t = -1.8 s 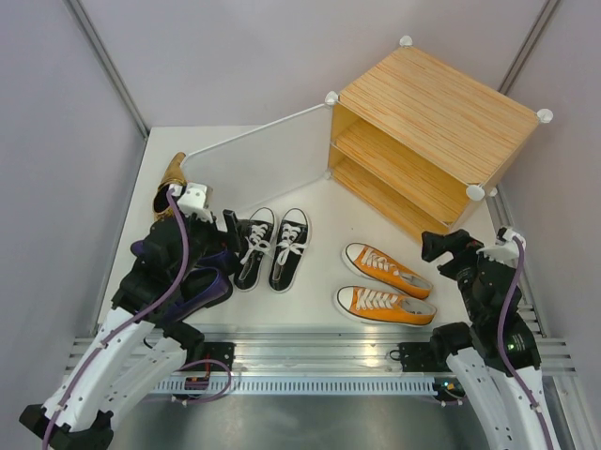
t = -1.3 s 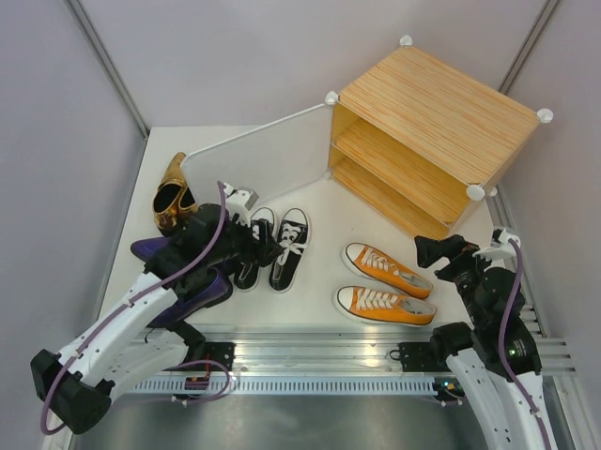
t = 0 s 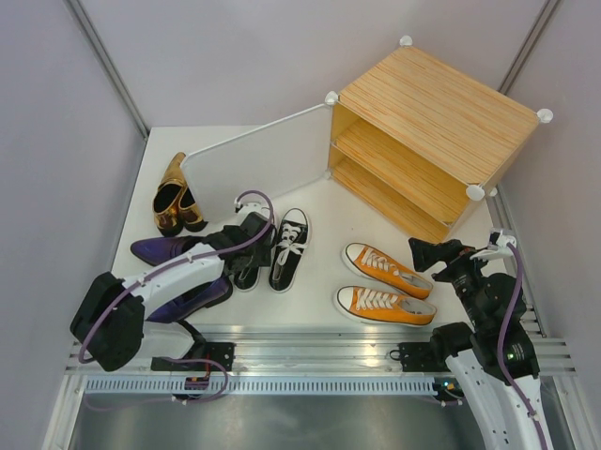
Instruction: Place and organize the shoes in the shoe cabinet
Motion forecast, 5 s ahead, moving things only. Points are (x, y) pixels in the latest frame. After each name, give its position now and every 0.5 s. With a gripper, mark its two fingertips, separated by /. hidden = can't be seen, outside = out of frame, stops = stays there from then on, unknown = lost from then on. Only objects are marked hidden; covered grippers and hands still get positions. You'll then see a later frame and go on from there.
black sneaker: (254, 248) (254, 248) (290, 218) (325, 187) (356, 159) (361, 142) (368, 137) stops
robot's left gripper: (238, 256)/(262, 256) (253, 255)/(253, 255) (257, 231)/(257, 231) (308, 202)/(308, 202) (352, 160)/(352, 160) (352, 149)/(352, 149) (346, 128)/(370, 140) (342, 140)/(369, 153) (335, 147)/(364, 159) (332, 164)/(359, 176) (336, 170)/(359, 181)
robot's right gripper: (412, 238)/(437, 243) (412, 238)/(438, 243) (413, 238)/(438, 243) (421, 227)/(449, 233) (429, 223)/(458, 227) (431, 221)/(461, 227) (433, 220)/(463, 227) (432, 221)/(462, 227) (430, 222)/(460, 228) stops

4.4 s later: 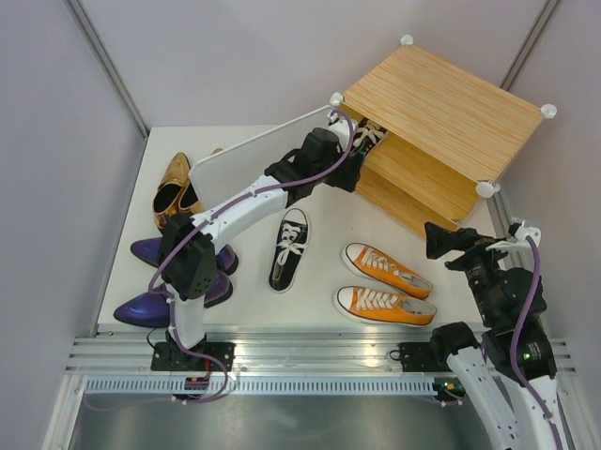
robot's left gripper: (331, 166)/(358, 177) (336, 170)/(360, 181) (339, 167)/(355, 174) (341, 161)/(357, 168) (349, 152)/(365, 157) (353, 149)/(369, 154) (344, 139)/(364, 143) (336, 135)/(364, 139) (333, 138)/(361, 141) (331, 140)/(346, 141) (336, 144)/(341, 144)

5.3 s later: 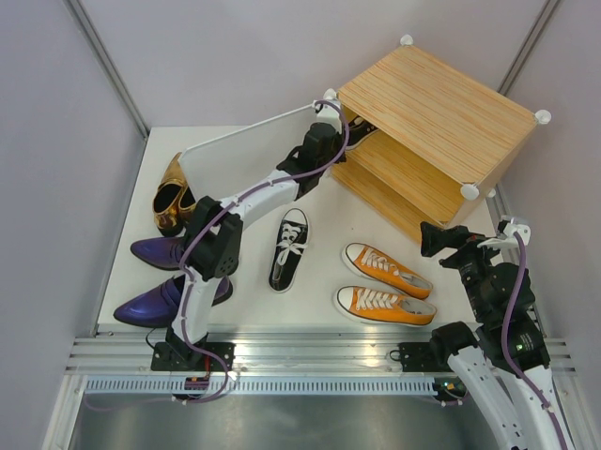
black sneaker: (289, 249) (289, 249) (289, 249) (289, 249) (289, 249) (290, 248) (295, 236) (314, 203) (360, 183) (387, 162) (384, 148)
robot's left gripper: (339, 142)/(344, 143) (342, 138)/(349, 139) (330, 148)/(348, 152) (283, 226)/(302, 229) (269, 273)/(292, 278) (279, 282)/(279, 282) (280, 262)/(280, 262) (294, 237)/(294, 237) (335, 213)/(335, 213) (361, 181)/(361, 181) (363, 165)/(363, 165)
robot's right gripper: (425, 222)/(455, 228) (425, 222)/(456, 228) (426, 222)/(456, 228) (422, 224)/(452, 229) (418, 227)/(447, 230) (417, 228)/(446, 231) (413, 229)/(442, 231) (412, 229)/(441, 231) (412, 229)/(442, 231) (412, 226)/(442, 229) (414, 225)/(445, 228)

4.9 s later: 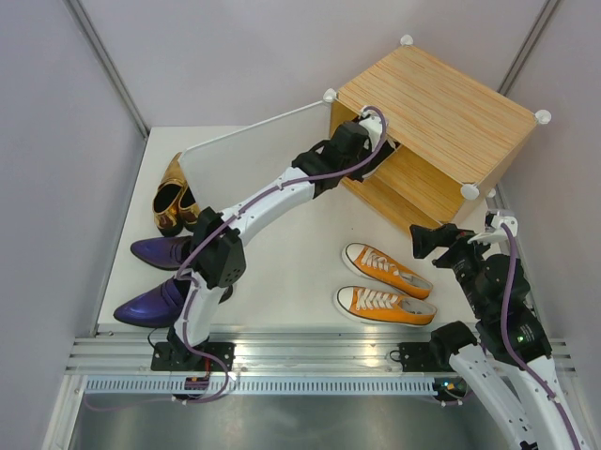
robot's left gripper: (363, 165)/(363, 165) (359, 153)/(371, 161) (350, 157)/(372, 171) (347, 158)/(370, 171) (351, 161)/(373, 174) (353, 168)/(371, 178) (354, 166)/(369, 173) (361, 157)/(376, 165) (366, 158)/(381, 165) (372, 160)/(388, 166) (370, 158)/(386, 162)

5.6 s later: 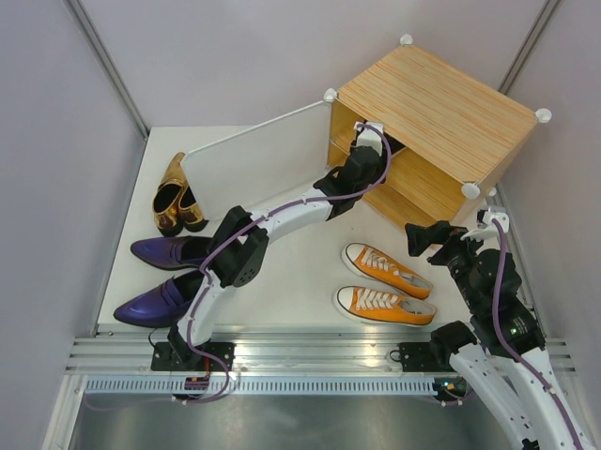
robot's left gripper: (368, 159)/(382, 162) (351, 157)/(361, 157) (354, 156)/(354, 156) (362, 162)/(369, 163) (349, 169)/(370, 175) (331, 152)/(340, 153) (344, 148)/(349, 149) (349, 146)/(354, 147) (357, 145)/(362, 146) (363, 142)/(369, 144) (350, 149)/(368, 153)

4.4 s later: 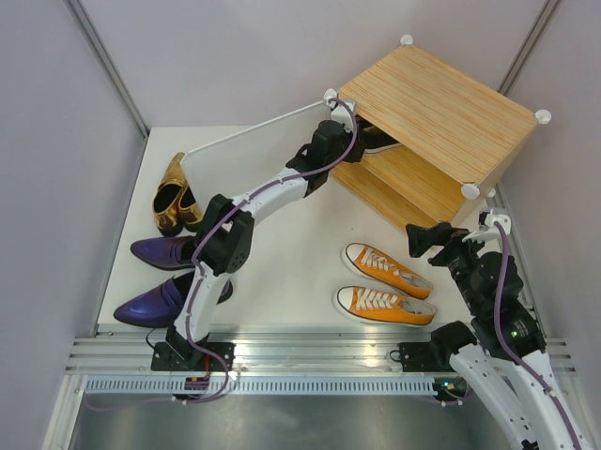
purple pointed loafer: (174, 299) (174, 299) (174, 299) (174, 299) (174, 299) (174, 299) (174, 299) (175, 298) (178, 294) (180, 279) (160, 255)
robot's left gripper: (361, 143)/(367, 144) (357, 145)/(373, 149) (309, 153)/(332, 159) (231, 233)/(253, 226) (199, 278)/(217, 256) (190, 282)/(202, 254) (203, 278)/(212, 258) (205, 277)/(212, 263) (216, 269)/(216, 269) (214, 261)/(214, 261) (191, 235)/(191, 235)
robot's right gripper: (409, 224)/(439, 227) (409, 224)/(439, 227) (408, 226)/(438, 228) (389, 231)/(415, 231) (385, 232)/(410, 231) (385, 235)/(410, 234) (386, 238)/(412, 236) stops

